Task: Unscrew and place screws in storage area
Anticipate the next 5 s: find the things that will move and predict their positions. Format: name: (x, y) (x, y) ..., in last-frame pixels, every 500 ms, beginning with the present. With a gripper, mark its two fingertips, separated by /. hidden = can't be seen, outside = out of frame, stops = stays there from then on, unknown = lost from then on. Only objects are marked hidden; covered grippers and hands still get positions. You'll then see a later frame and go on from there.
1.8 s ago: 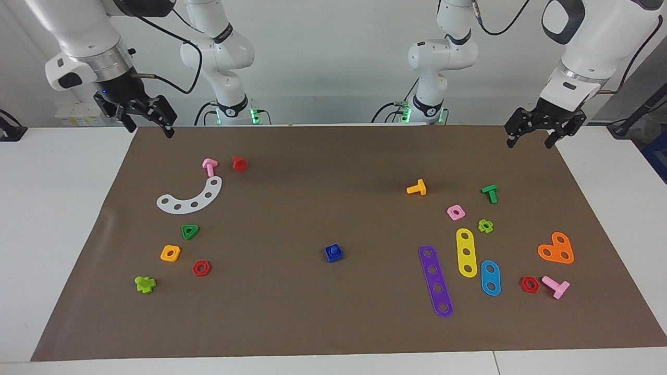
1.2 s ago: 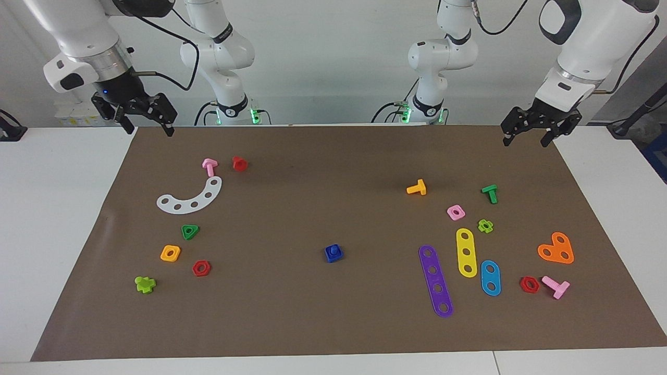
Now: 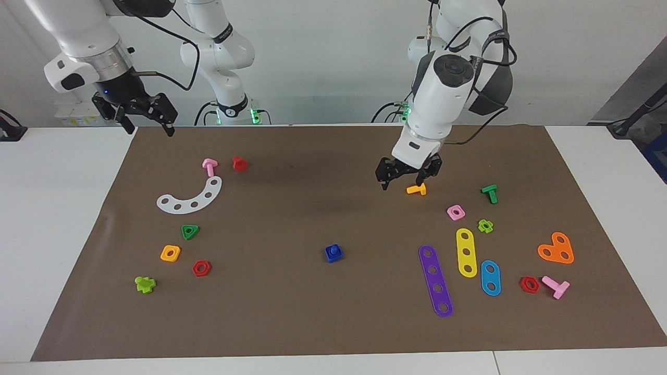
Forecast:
robot's left gripper: (378, 195)/(409, 192) (341, 239)/(371, 232) (330, 245)/(358, 239) (324, 251)/(351, 246) (321, 253)/(346, 248) (321, 254)/(343, 250) (324, 255)/(343, 252) stops

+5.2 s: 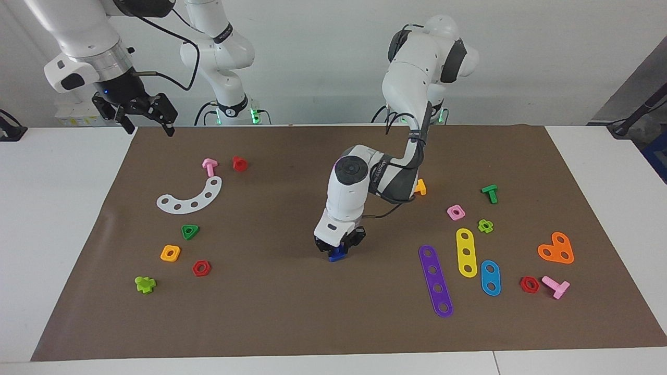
blue square nut: (337, 250) (338, 250) (340, 248) (356, 245) (399, 240) (424, 230) (440, 224) stops
robot's left gripper: (329, 254)/(343, 252) (331, 253)/(345, 251) (332, 252)/(346, 248) (350, 249)/(364, 244) (408, 241)/(423, 237) (445, 230)/(459, 228) (434, 222)/(448, 221) (429, 220)/(457, 218) (473, 211)/(501, 207) (503, 193)/(532, 190) (509, 160)/(543, 158)
robot's right gripper: (133, 131)/(170, 133) (133, 131)/(170, 133) (133, 131)/(170, 133) (133, 131)/(170, 133) (133, 131)/(170, 133) (138, 136)/(176, 138) (242, 187)/(277, 190) (320, 234)/(352, 236) (332, 250)/(348, 249) stops

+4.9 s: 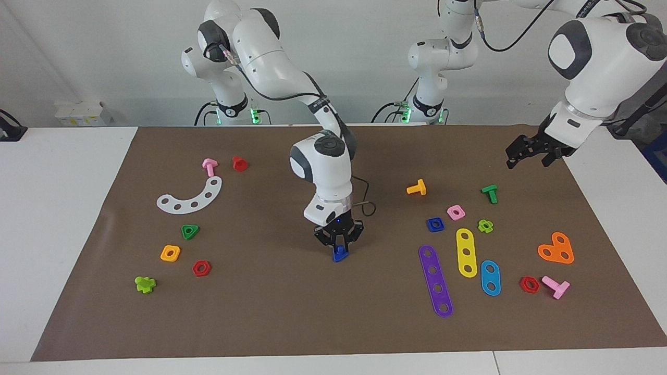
blue triangle-head screw: (340, 253) (340, 253) (341, 253) (297, 247) (218, 220) (211, 224) (212, 229) stops
robot's left gripper: (512, 165)/(545, 163) (500, 154)/(536, 151) (498, 154)/(533, 152) (497, 155)/(532, 154) (498, 158)/(533, 157) (498, 161)/(532, 161) (498, 161)/(533, 160) stops
robot's right gripper: (335, 252)/(345, 250) (337, 253)/(345, 252) (337, 254)/(343, 253) (292, 246)/(300, 246) (207, 218)/(214, 218) (206, 223)/(212, 223) (206, 231)/(214, 231) (173, 208)/(207, 209) (139, 141)/(176, 146) (136, 134)/(173, 138) (134, 134)/(172, 138)

